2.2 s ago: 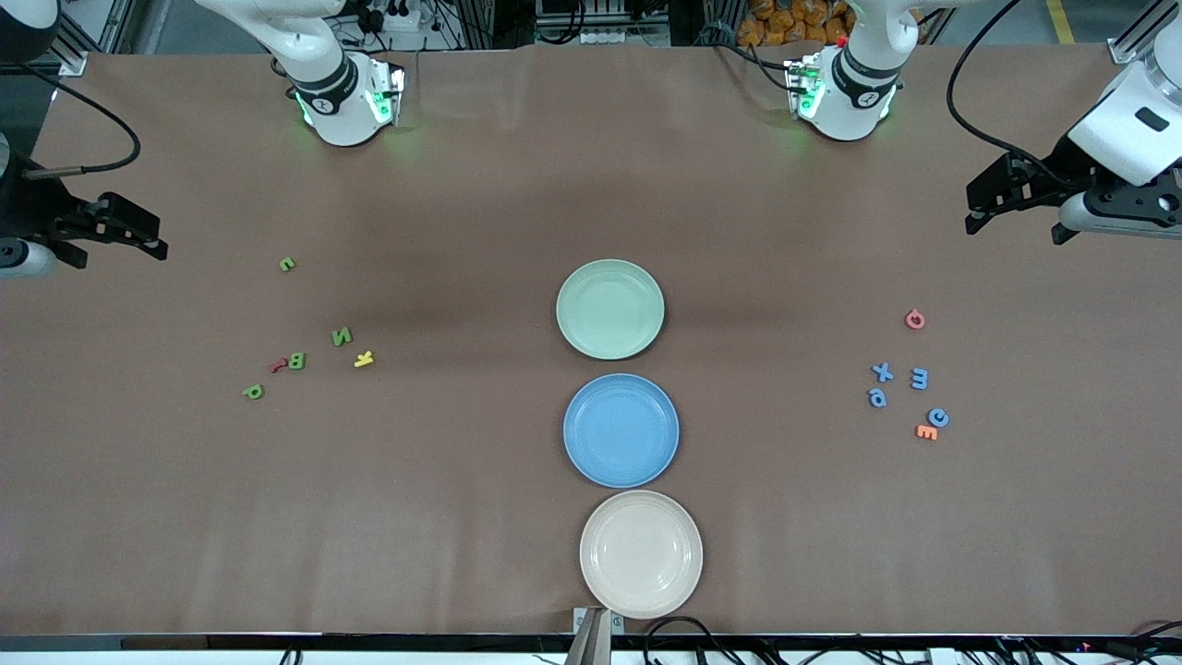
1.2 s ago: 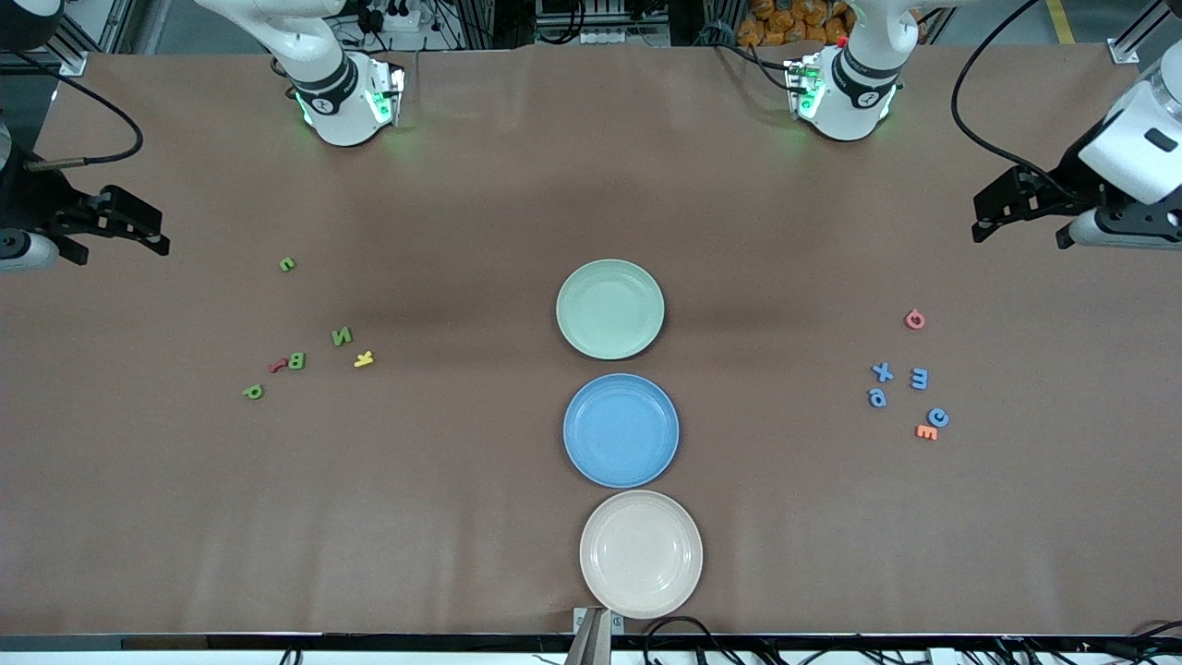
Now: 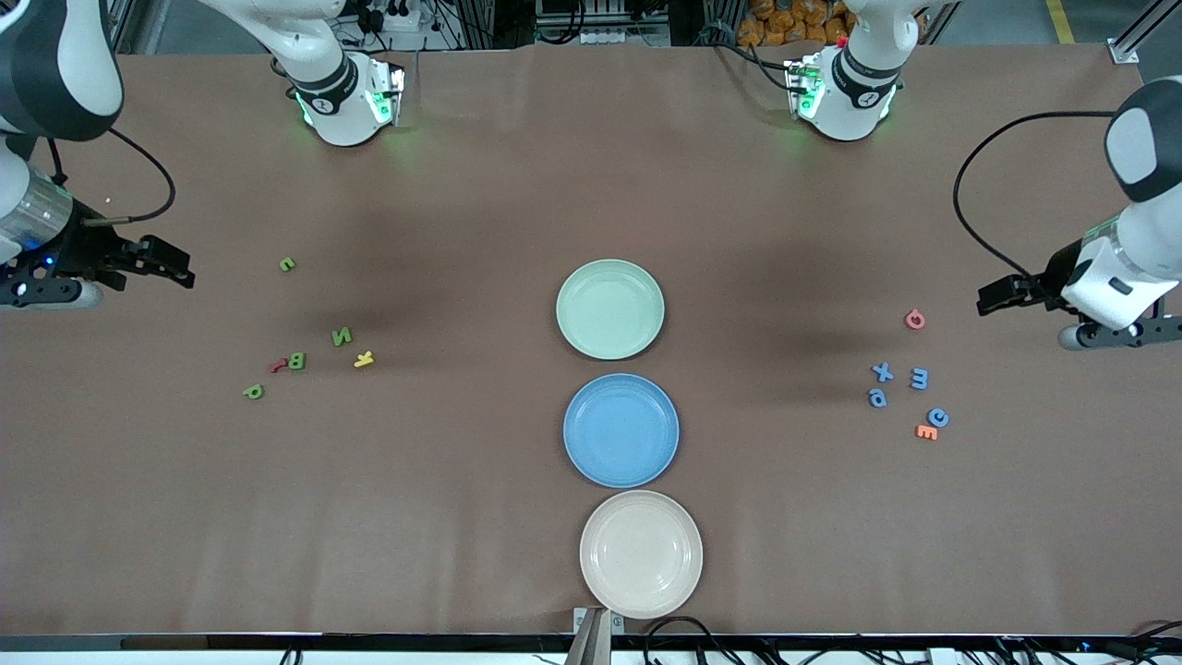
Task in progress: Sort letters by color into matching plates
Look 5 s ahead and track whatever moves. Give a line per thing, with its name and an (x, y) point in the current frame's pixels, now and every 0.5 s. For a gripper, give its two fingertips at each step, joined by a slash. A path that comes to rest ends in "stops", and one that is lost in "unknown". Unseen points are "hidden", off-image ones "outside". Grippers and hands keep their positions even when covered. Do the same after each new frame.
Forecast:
robot's left gripper: (982, 311)/(1042, 306) (957, 346)/(1013, 341) (934, 372)/(983, 357) (893, 393)/(939, 375) (869, 396)/(914, 382) (866, 398)/(910, 383) (862, 405)/(906, 389) (853, 412)/(897, 395) (855, 418)/(899, 399) (848, 418)/(891, 399) (849, 415)/(889, 395)
robot's right gripper: (128, 285)/(191, 282) (134, 303)/(193, 304) (149, 334)/(204, 337) (175, 364)/(224, 368) (198, 372)/(239, 377) (211, 386)/(242, 396) (215, 387)/(239, 404) (214, 380)/(230, 402) (229, 382)/(243, 403) (242, 382)/(256, 400) (241, 382)/(255, 400)

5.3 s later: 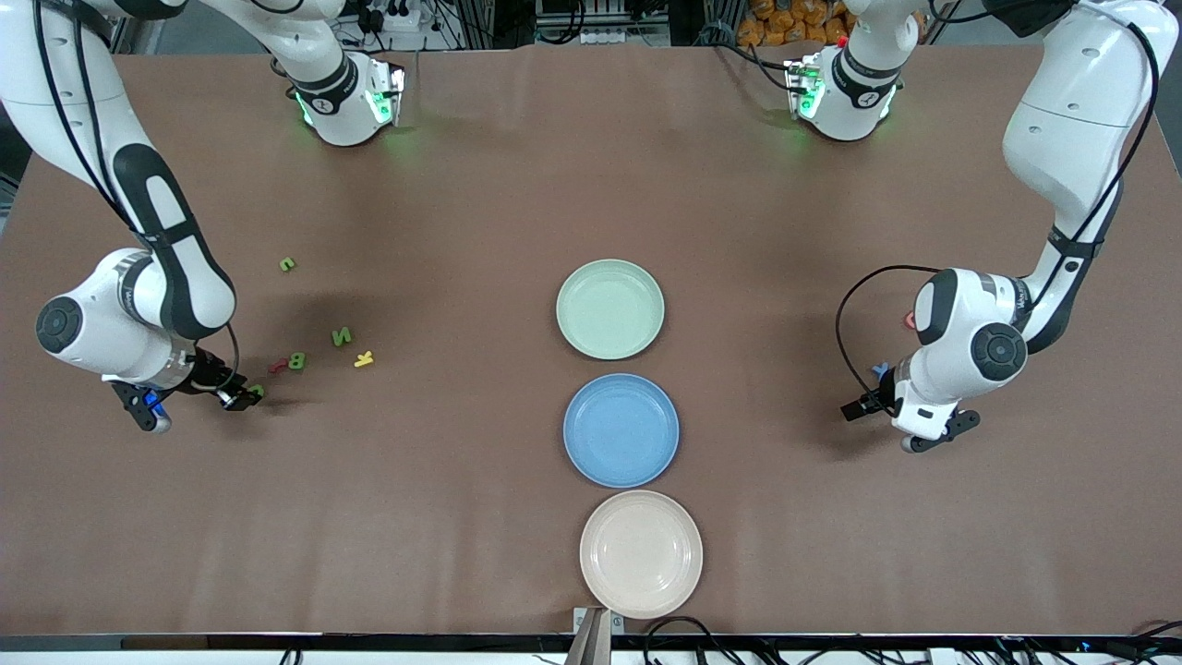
blue letter g: hidden hidden (872, 403) hidden hidden hidden hidden (652, 421) (654, 447) stops
robot's left gripper: (848, 413)/(888, 394) (854, 408)/(878, 398) (861, 405)/(873, 401) (865, 407)/(878, 402) (811, 400)/(824, 395) (738, 396)/(750, 390) (679, 407)/(691, 401) (642, 421)/(655, 414) (645, 428)/(684, 408) (688, 428)/(731, 406) (777, 415)/(824, 393)
robot's right gripper: (242, 382)/(256, 399) (245, 383)/(258, 399) (246, 389)/(254, 397) (251, 398)/(260, 406) (287, 401)/(298, 407) (379, 383)/(392, 386) (469, 346)/(483, 346) (532, 323)/(546, 322) (570, 309)/(584, 308) (578, 307)/(592, 307) (571, 310)/(608, 312)

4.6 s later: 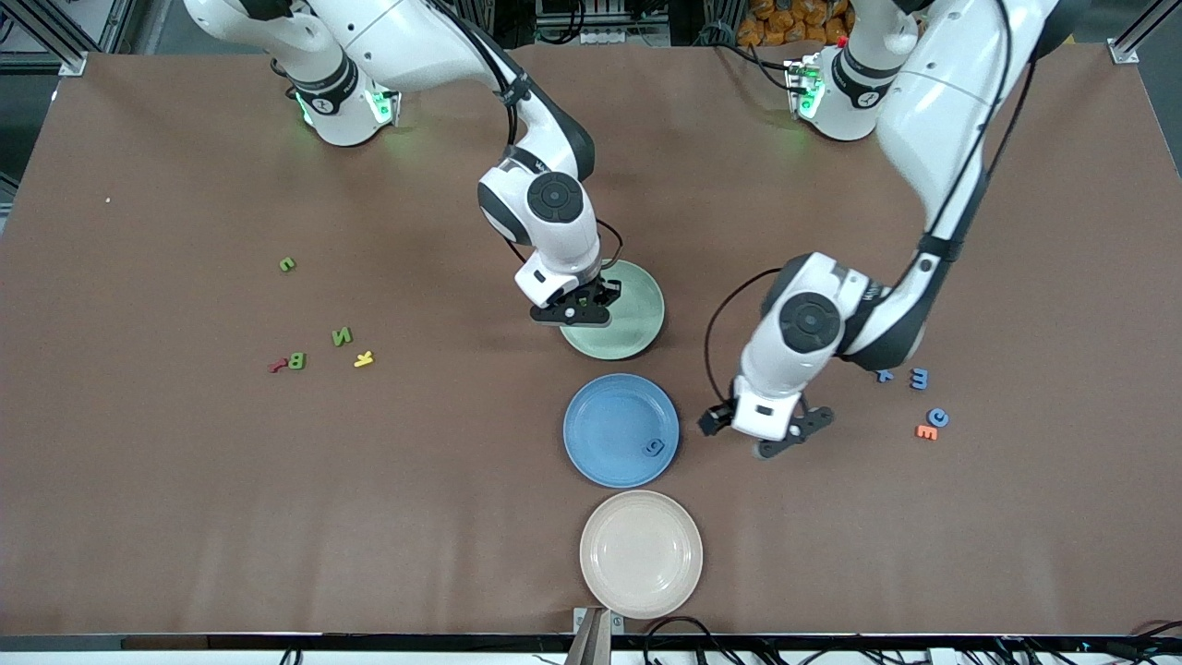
robot's left gripper: (709, 430)/(751, 406) (783, 408)/(830, 386) (792, 387)/(838, 365) (777, 366)/(822, 347) (796, 368)/(840, 345) (859, 380)/(899, 352) (875, 379)/(913, 350) (872, 395)/(906, 366) (858, 394)/(890, 366) (860, 388)/(894, 362) (865, 387)/(898, 361)
robot's right gripper: (580, 309)/(594, 309) (567, 311)/(610, 313) (526, 338)/(574, 346) (450, 339)/(499, 354) (380, 328)/(430, 335) (334, 321)/(383, 319) (297, 329)/(346, 320) (305, 334)/(341, 323) (316, 339)/(349, 329) (322, 341)/(354, 330) (325, 342)/(355, 331)

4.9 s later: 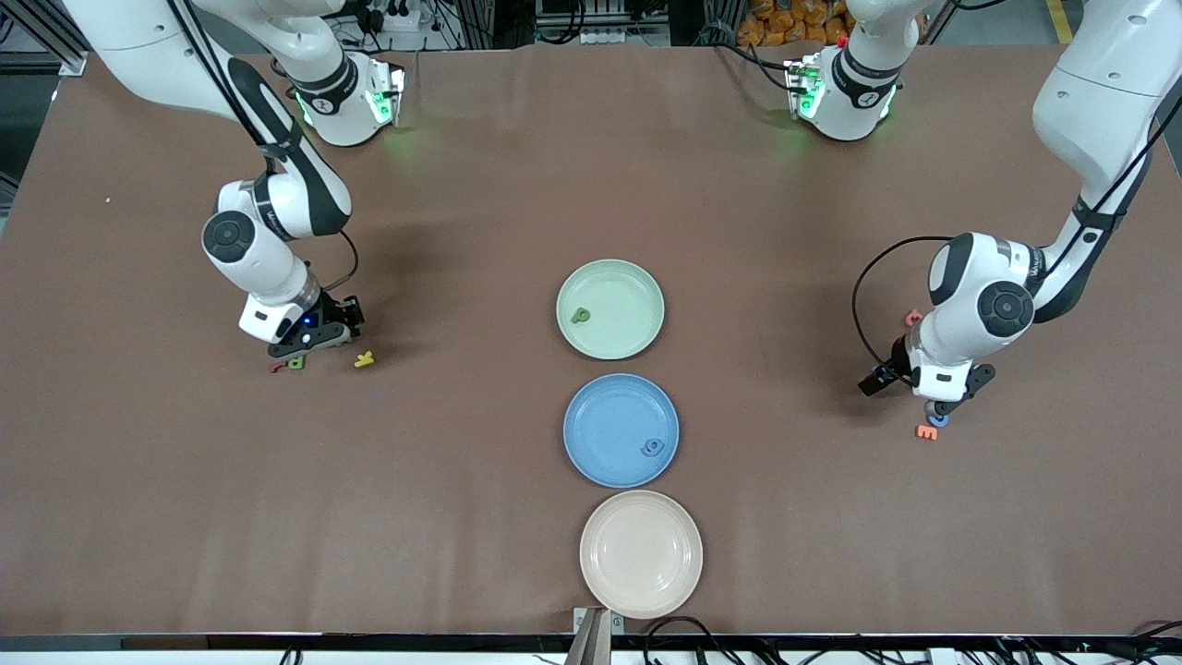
blue letter X: (883, 371) (883, 371) (874, 375) (846, 392) hidden hidden hidden hidden hidden (648, 425) (648, 425)
robot's left gripper: (865, 387)/(898, 360) (874, 383)/(888, 371) (871, 383)/(881, 375) (846, 398)/(857, 389) (808, 406)/(818, 396) (759, 407)/(770, 397) (706, 402)/(719, 395) (685, 395)/(700, 392) (651, 407)/(666, 404) (644, 419)/(688, 408) (712, 434)/(761, 420)
robot's right gripper: (325, 342)/(355, 332) (322, 341)/(348, 332) (324, 340)/(348, 332) (329, 338)/(345, 333) (324, 341)/(340, 336) (327, 336)/(344, 331) (356, 334)/(372, 331) (409, 323)/(426, 322) (469, 305)/(487, 305) (520, 302)/(537, 304) (563, 305)/(580, 308)

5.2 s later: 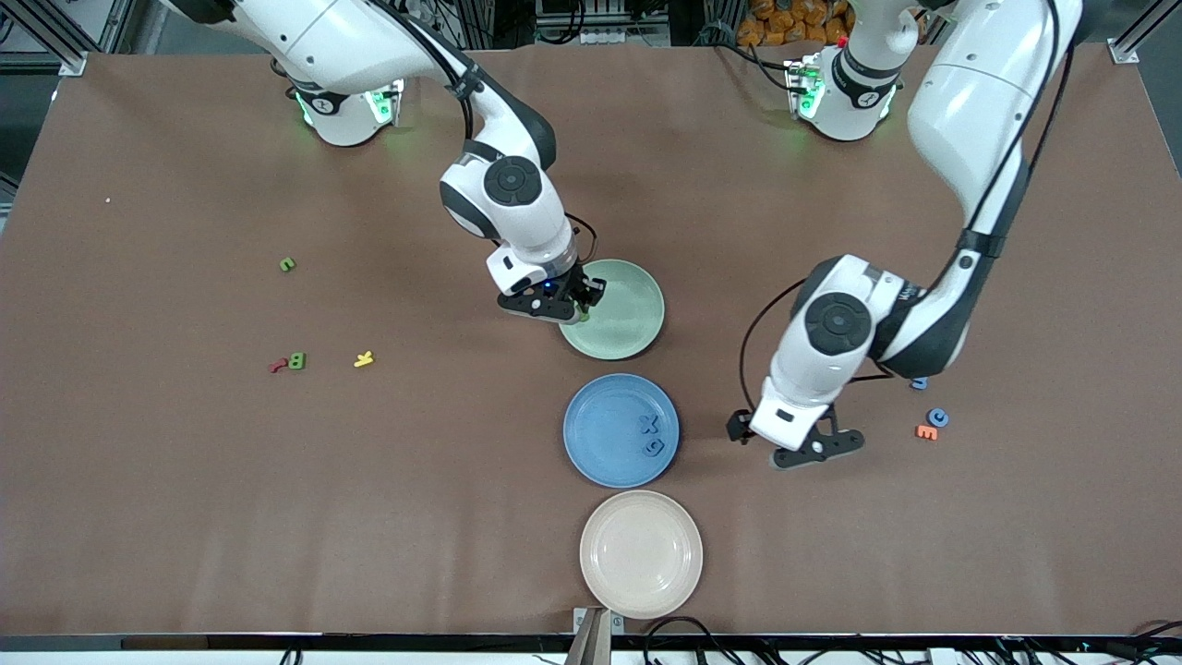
orange letter E: (927, 432) (927, 432) (927, 432) (927, 432) (927, 432) (927, 432) (927, 432) (927, 432) hidden hidden (890, 447)
robot's left gripper: (742, 439)/(794, 426) (822, 435)/(875, 428) (896, 414)/(949, 414) (921, 394)/(972, 394) (935, 392)/(983, 391) (931, 414)/(979, 414) (939, 434)/(989, 434) (933, 440)/(983, 439) (936, 436)/(985, 435) (884, 443)/(932, 437) (907, 448)/(956, 440)
robot's right gripper: (569, 305)/(585, 308) (578, 307)/(594, 310) (577, 310)/(593, 313) (562, 307)/(604, 317) (546, 310)/(591, 323) (510, 314)/(554, 330) (469, 303)/(513, 323) (415, 291)/(462, 313) (370, 284)/(421, 298) (321, 278)/(375, 279) (280, 278)/(334, 272)

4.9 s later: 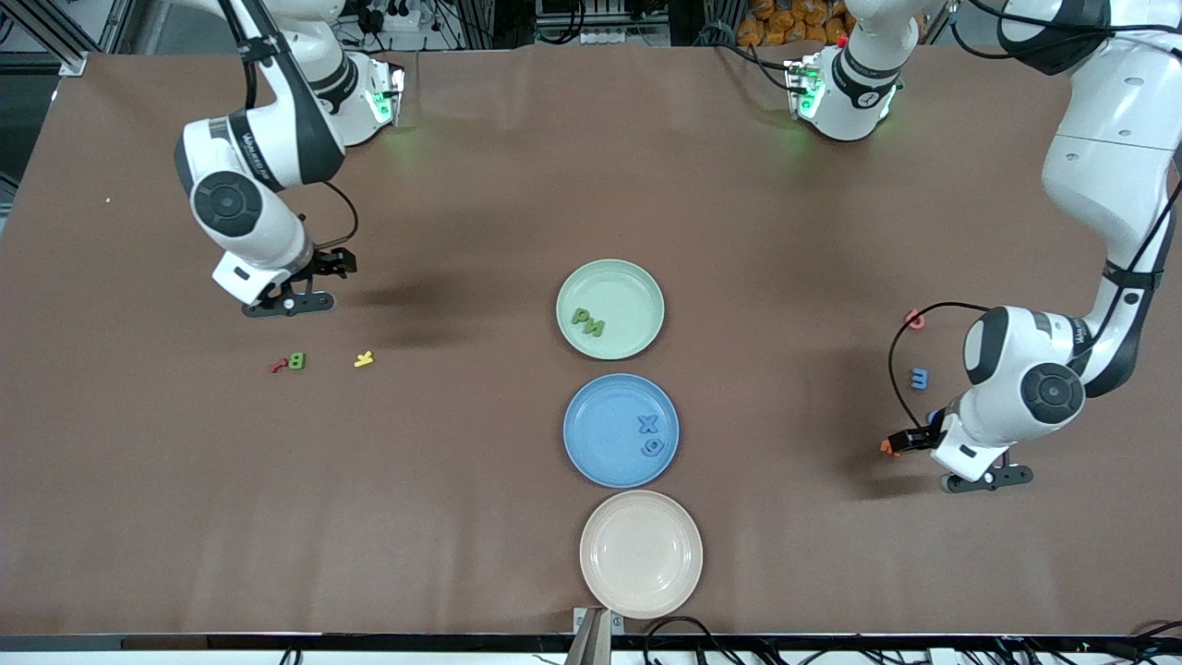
robot's left gripper: (897, 448)/(946, 440) (928, 443)/(977, 435) (935, 418)/(982, 415) (934, 415)/(984, 416) (916, 423)/(965, 425) (911, 422)/(960, 424) (913, 421)/(963, 423) (920, 423)/(955, 424) (931, 425)/(951, 425) (931, 427)/(949, 426) (920, 439)/(939, 438)
robot's right gripper: (288, 279)/(342, 273) (261, 276)/(313, 266) (239, 280)/(289, 266) (238, 280)/(283, 265) (248, 280)/(289, 264) (260, 278)/(295, 258) (263, 277)/(294, 256) (272, 275)/(300, 255) (276, 273)/(299, 256) (275, 271)/(285, 263) (271, 270)/(281, 263)

